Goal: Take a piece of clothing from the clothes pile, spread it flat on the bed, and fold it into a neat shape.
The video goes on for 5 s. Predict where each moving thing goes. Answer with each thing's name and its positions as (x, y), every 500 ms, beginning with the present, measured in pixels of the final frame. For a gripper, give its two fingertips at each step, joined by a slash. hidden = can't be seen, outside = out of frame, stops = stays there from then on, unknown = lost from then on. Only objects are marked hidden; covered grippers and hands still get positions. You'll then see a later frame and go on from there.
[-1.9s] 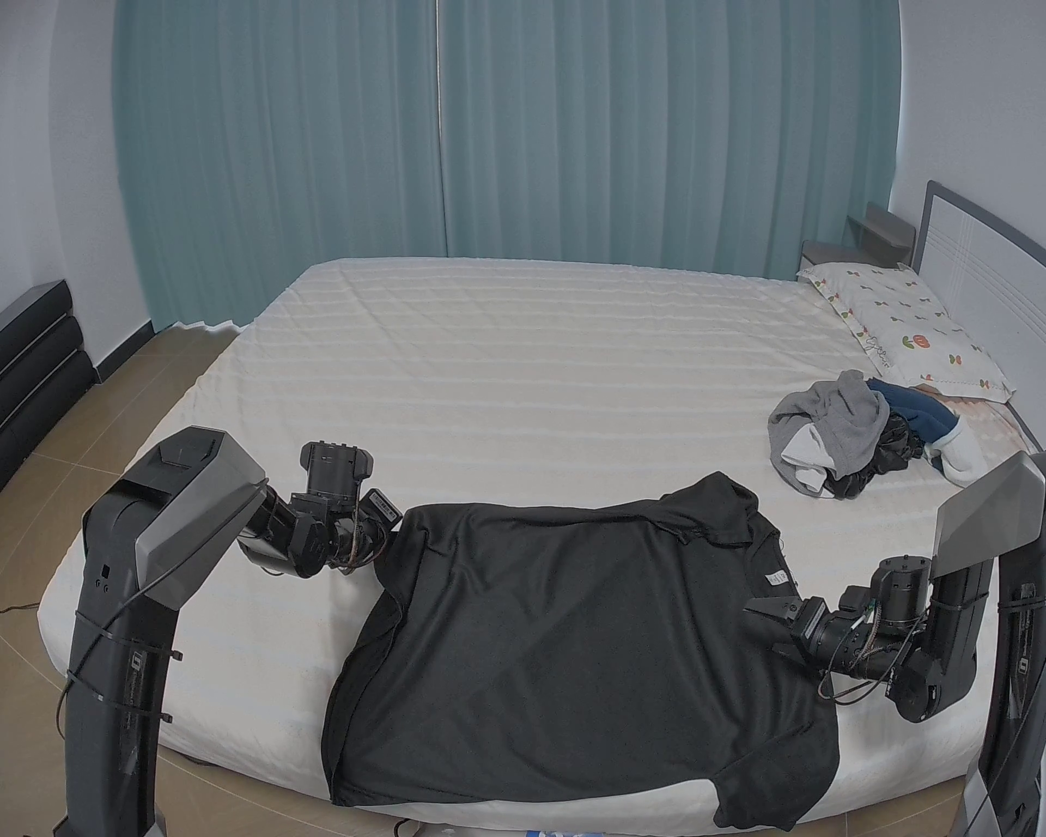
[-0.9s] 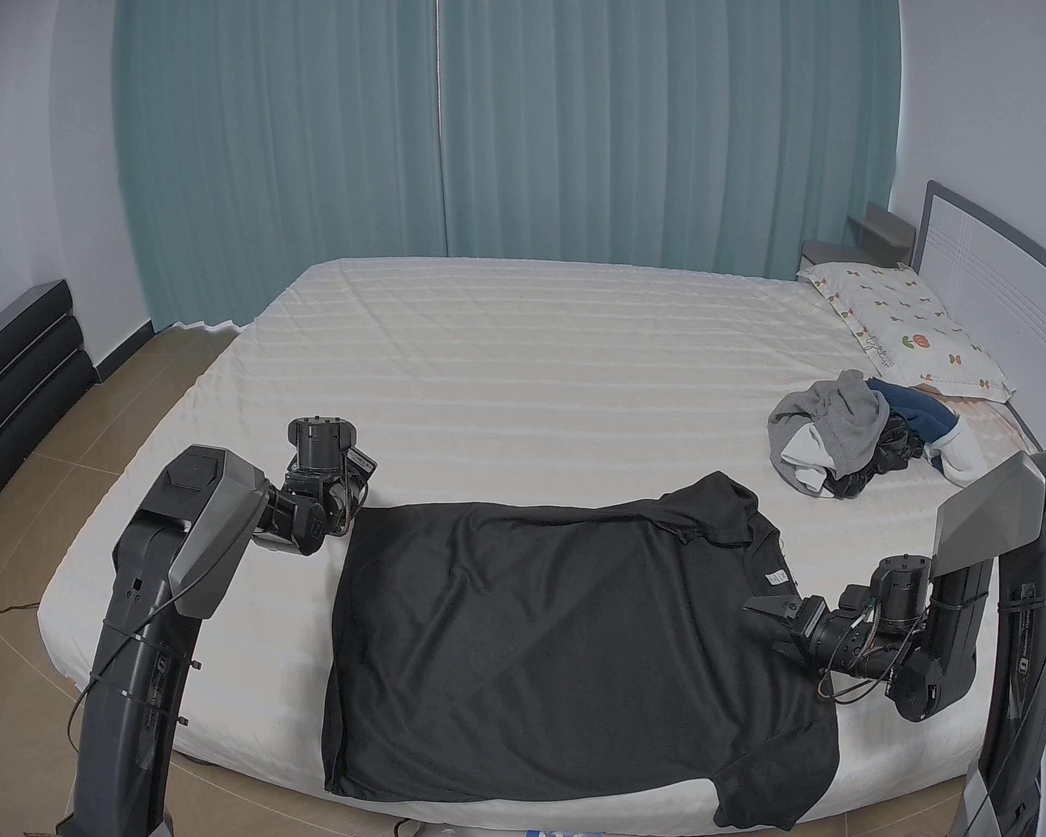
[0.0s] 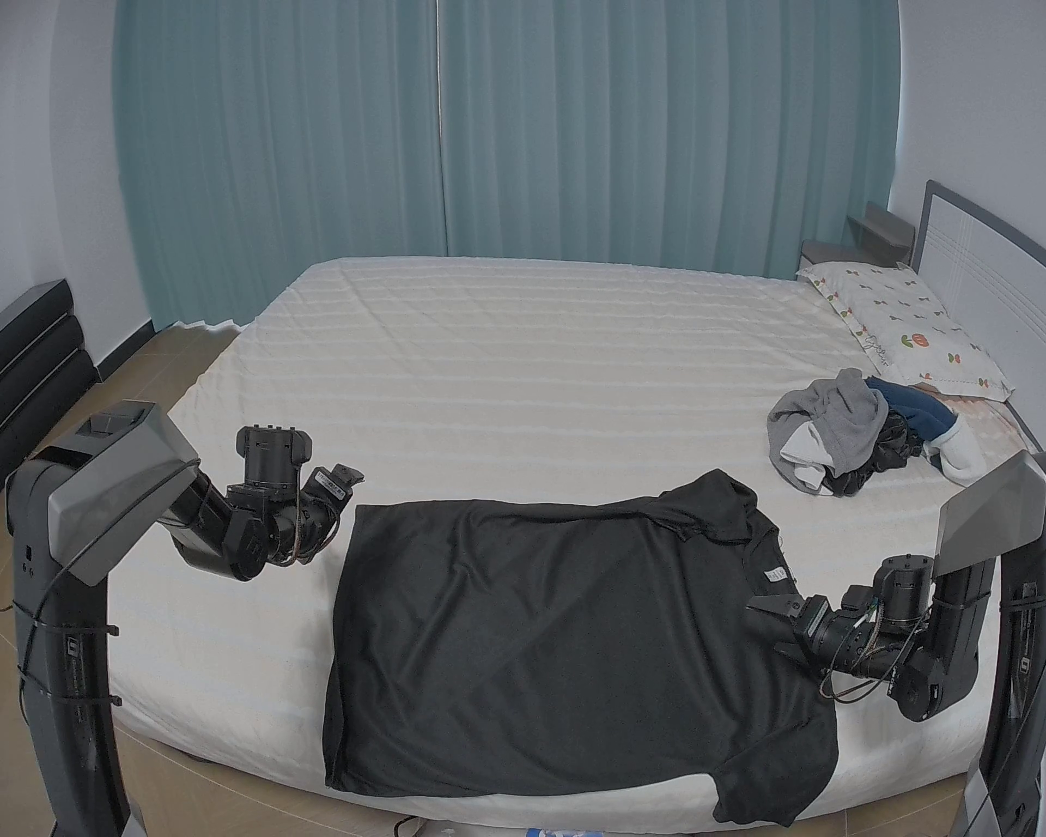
black T-shirt: (587, 649) (585, 626) (584, 610) (583, 602) (580, 601) (577, 600) (577, 600) (577, 600) (581, 601) stops
robot's left gripper: (324, 534)/(360, 478) (315, 602)/(353, 546) (318, 647)/(374, 610) (307, 672)/(373, 652) (256, 684)/(326, 681) (233, 668)/(301, 662) (282, 649)/(334, 610) (307, 622)/(345, 567) stops
robot's right gripper: (753, 597)/(779, 639) (763, 578)/(781, 629) (765, 575)/(783, 626) (763, 577)/(781, 627) (763, 577)/(781, 628) (766, 577)/(786, 625) (788, 614)/(825, 638) (786, 668)/(827, 678) (824, 693)/(826, 693) (836, 717)/(838, 717) (816, 703)/(864, 696)

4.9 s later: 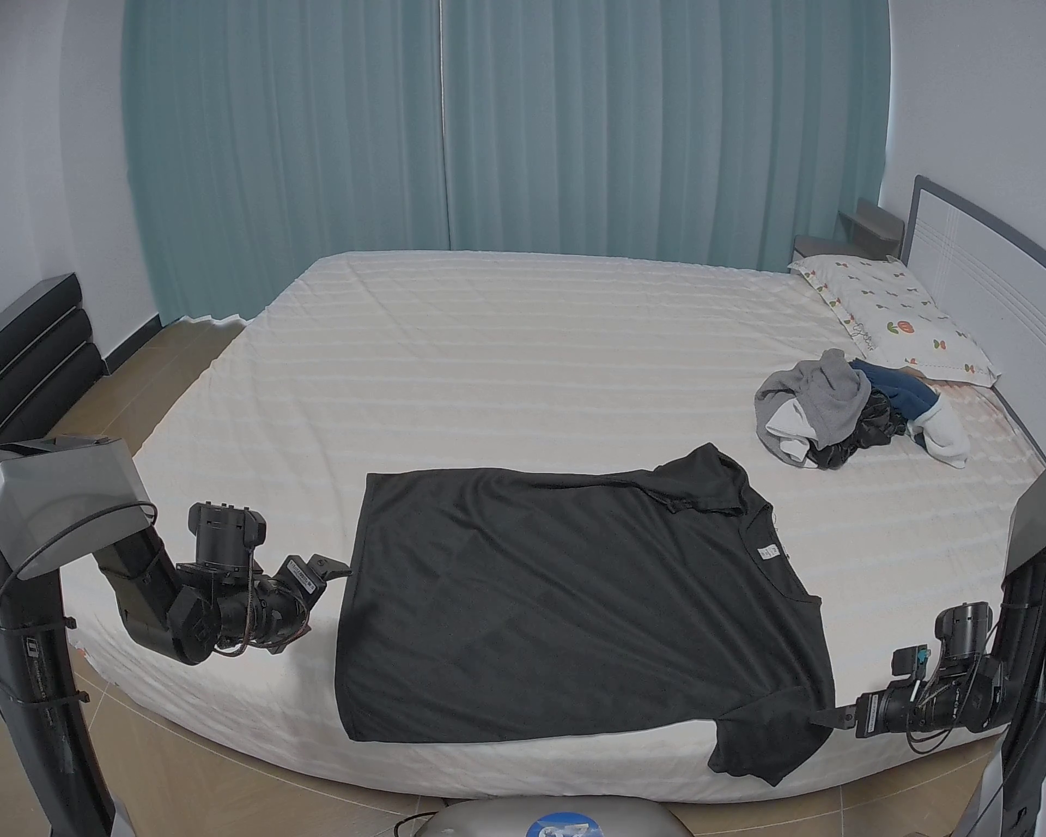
black T-shirt: (588, 603) (588, 603) (588, 603) (596, 619) (604, 635) (608, 646) stops
robot's right gripper: (815, 713)/(861, 704) (815, 631)/(853, 651) (784, 605)/(817, 634) (777, 590)/(807, 624) (754, 568)/(786, 606) (728, 542)/(764, 581) (708, 517)/(745, 557) (694, 470)/(732, 509) (694, 384)/(729, 422) (695, 410)/(733, 445) (717, 431)/(757, 462)

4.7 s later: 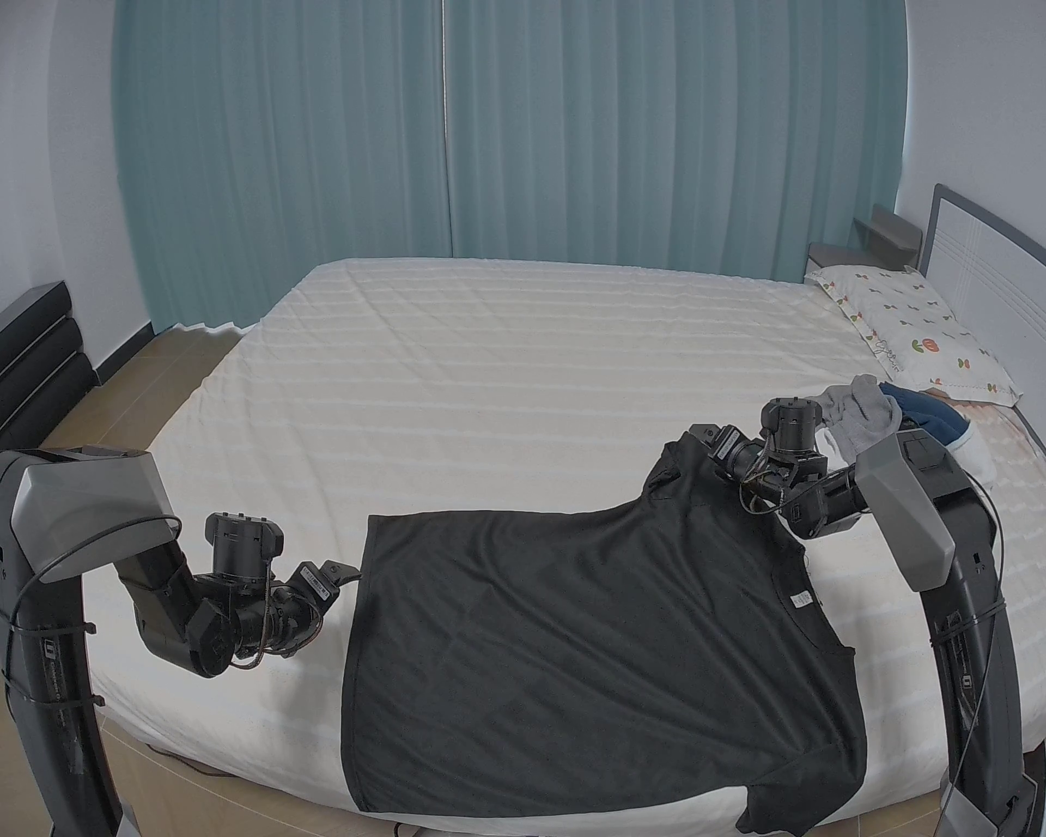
black T-shirt: (608, 651) (608, 651) (608, 651) (609, 650) (610, 649) (611, 649) (611, 649) (611, 649) (611, 642) (610, 620) (611, 628)
robot's left gripper: (317, 625)/(358, 574) (317, 625)/(358, 574) (318, 623)/(358, 571) (318, 622)/(358, 570) (318, 602)/(355, 548) (338, 521)/(375, 465) (362, 530)/(406, 486) (377, 535)/(417, 497) (381, 485)/(384, 482) (374, 455)/(377, 452) (381, 482)/(384, 479)
robot's right gripper: (700, 423)/(738, 459) (720, 443)/(761, 470) (729, 476)/(744, 483) (757, 465)/(759, 467) (773, 468)/(775, 470) (781, 471)/(783, 473) (773, 474)/(775, 476) (771, 473)/(773, 475) (778, 453)/(780, 455) (782, 432)/(784, 434) (769, 443)/(780, 453)

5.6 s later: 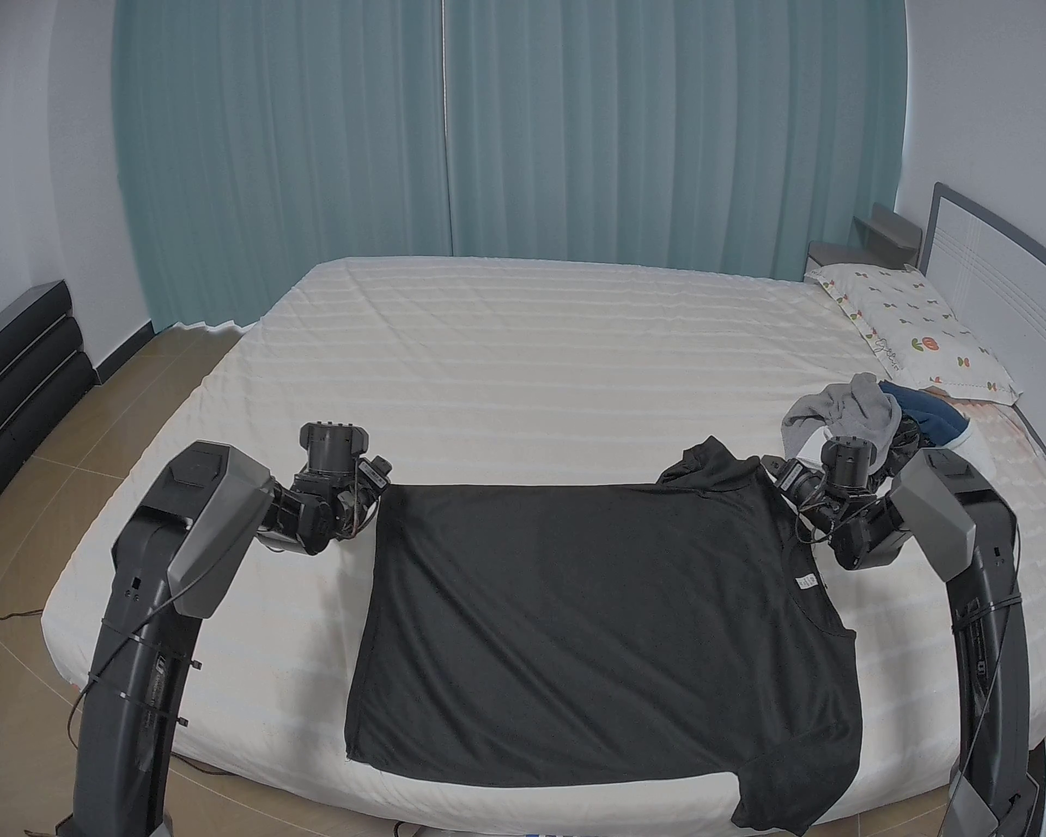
black T-shirt: (611, 628) (611, 628) (608, 603) (606, 584) (604, 574) stops
robot's left gripper: (347, 513)/(386, 467) (324, 542)/(364, 489) (334, 626)/(375, 567) (340, 664)/(390, 614) (349, 681)/(408, 641) (375, 671)/(379, 669) (353, 687)/(357, 685) (344, 685)/(348, 683) (339, 695)/(343, 693) (337, 695)/(346, 692) (335, 694)/(393, 659)
robot's right gripper: (770, 454)/(807, 487) (791, 497)/(827, 533) (790, 566)/(810, 613) (795, 592)/(813, 642) (791, 601)/(811, 649) stops

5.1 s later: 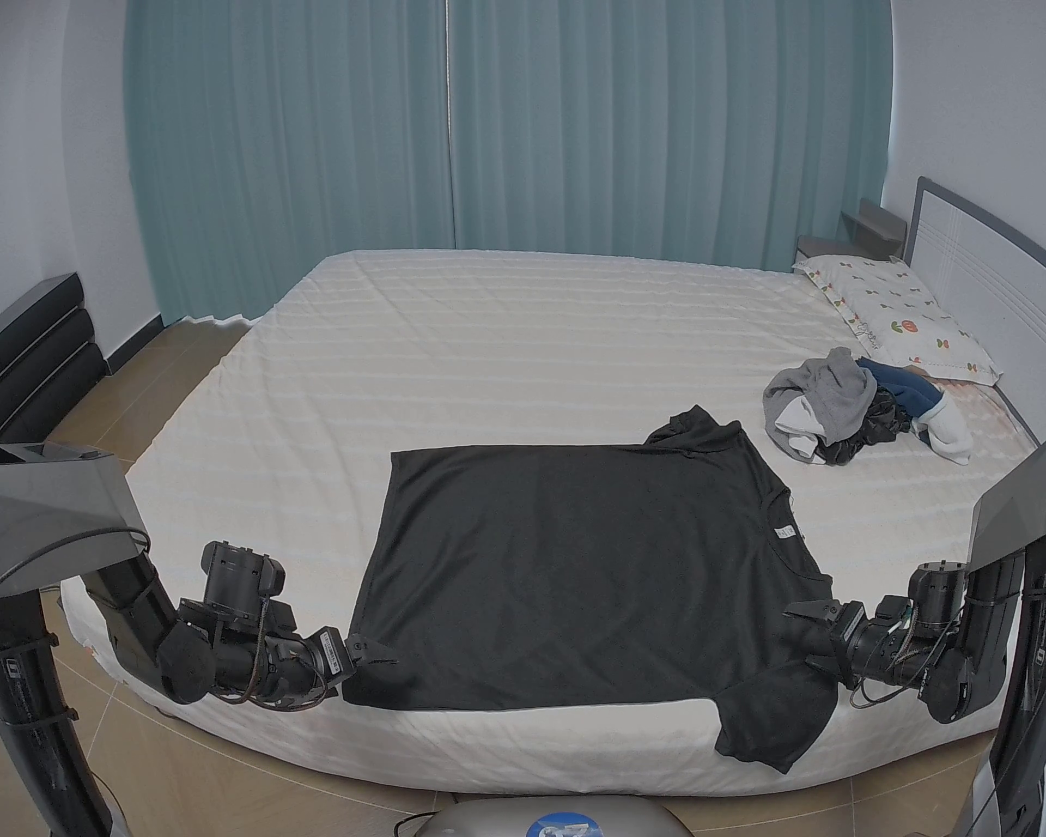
robot's left gripper: (336, 689)/(394, 656) (339, 682)/(402, 666) (343, 683)/(410, 673) (354, 679)/(419, 663) (355, 677)/(420, 661) (354, 684)/(421, 672) (369, 680)/(409, 672) (379, 672)/(383, 671) stops
robot's right gripper: (791, 603)/(811, 651) (790, 604)/(810, 651) (788, 605)/(808, 652) (788, 605)/(808, 652) (788, 605)/(808, 652) (787, 606)/(808, 653) (787, 606)/(808, 653) (789, 606)/(809, 654) (806, 605)/(836, 640) (812, 628)/(847, 656) (808, 628)/(836, 650)

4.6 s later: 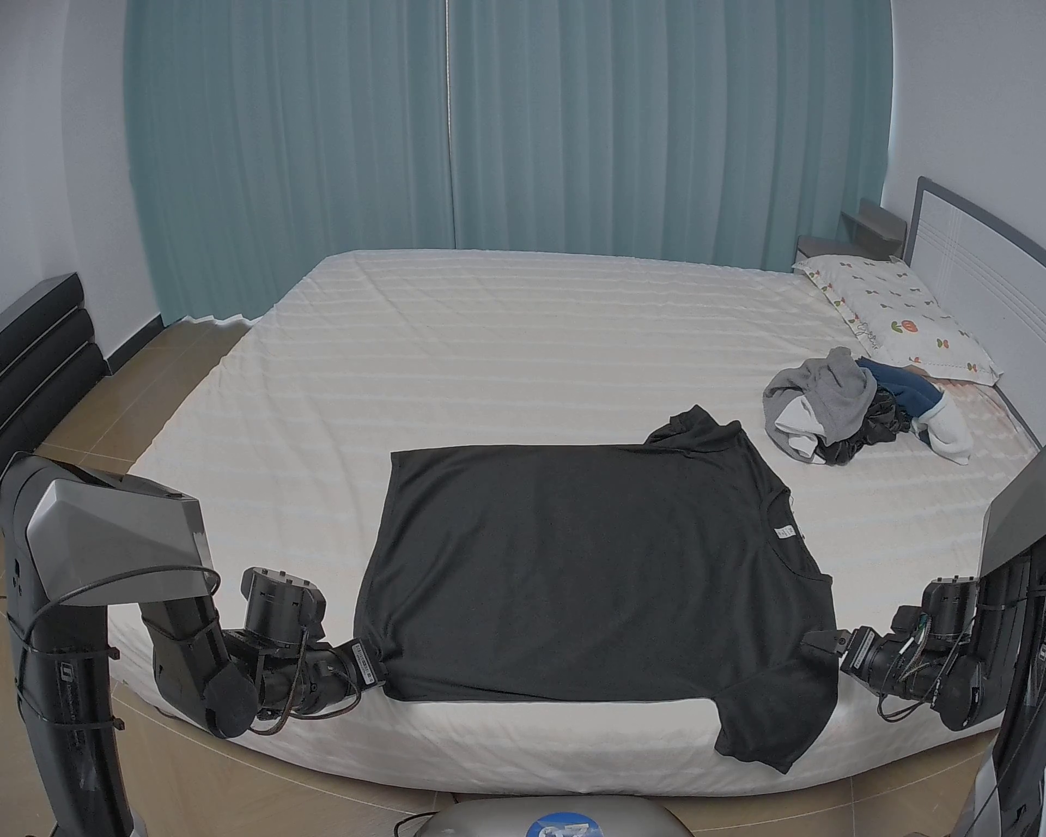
black T-shirt: (601, 572) (601, 572) (601, 569) (600, 566) (600, 566) (600, 566) (600, 566) (600, 566) (601, 569) (601, 581) (598, 602)
robot's left gripper: (380, 669)/(384, 667) (381, 669)/(385, 668) (381, 669)/(385, 668) (381, 670)/(385, 669) (382, 670)/(385, 668) (382, 670)/(385, 668) (382, 670)/(385, 668) (380, 666)/(383, 664) (364, 659)/(368, 657) (351, 680)/(356, 679) (334, 709)/(339, 709)
robot's right gripper: (810, 632)/(845, 660) (816, 626)/(830, 638) (821, 588)/(823, 589) (806, 581)/(838, 612) (816, 615)/(847, 638) (794, 645)/(828, 663) (798, 655)/(812, 662) (820, 664)/(822, 664) (838, 670)/(840, 670) (840, 714)/(842, 714) (848, 728)/(851, 728)

